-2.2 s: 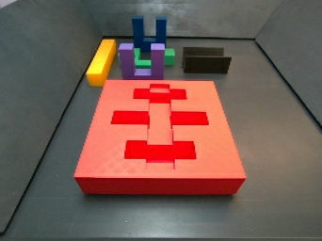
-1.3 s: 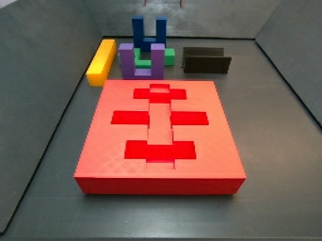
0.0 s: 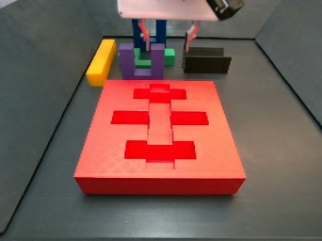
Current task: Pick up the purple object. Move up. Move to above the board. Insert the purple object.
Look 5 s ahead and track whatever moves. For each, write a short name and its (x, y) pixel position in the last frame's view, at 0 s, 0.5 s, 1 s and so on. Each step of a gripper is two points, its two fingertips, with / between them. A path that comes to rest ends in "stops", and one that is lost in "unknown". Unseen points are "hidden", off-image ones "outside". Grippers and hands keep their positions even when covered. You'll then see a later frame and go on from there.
purple U-shaped block: (142, 64) (142, 64) (146, 62) (145, 59) (144, 51) (143, 32) (141, 17) hidden (124, 1) (129, 4) (136, 24)
gripper: (185, 49)/(149, 49) (180, 56)/(145, 55) (168, 53)/(152, 52) (169, 50)/(153, 50) (166, 52)/(150, 51) (165, 32)/(149, 31) outside outside outside outside outside

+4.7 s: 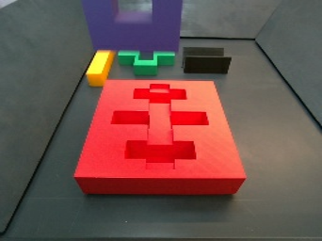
purple U-shaped block: (134, 6) (138, 36) (160, 80) (171, 123) (170, 125) (164, 123) (159, 124) (161, 125) (164, 125) (165, 125) (159, 126)
gripper: outside (193, 16)/(155, 16) (208, 64)/(175, 64) (214, 106)/(183, 106) (214, 107)/(184, 109) (205, 108)/(175, 109) (201, 112)/(171, 113) (204, 112)/(173, 113) (204, 112)/(174, 114) (210, 109)/(180, 111) (199, 111)/(169, 112)

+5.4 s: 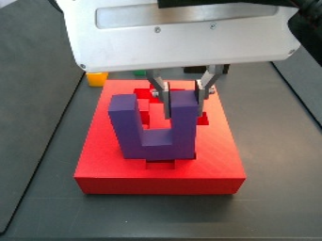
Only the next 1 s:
purple U-shaped block: (155, 126) (158, 136) (160, 144)
gripper: (196, 111)/(167, 113) (199, 121)/(171, 123) (199, 134)/(172, 134)

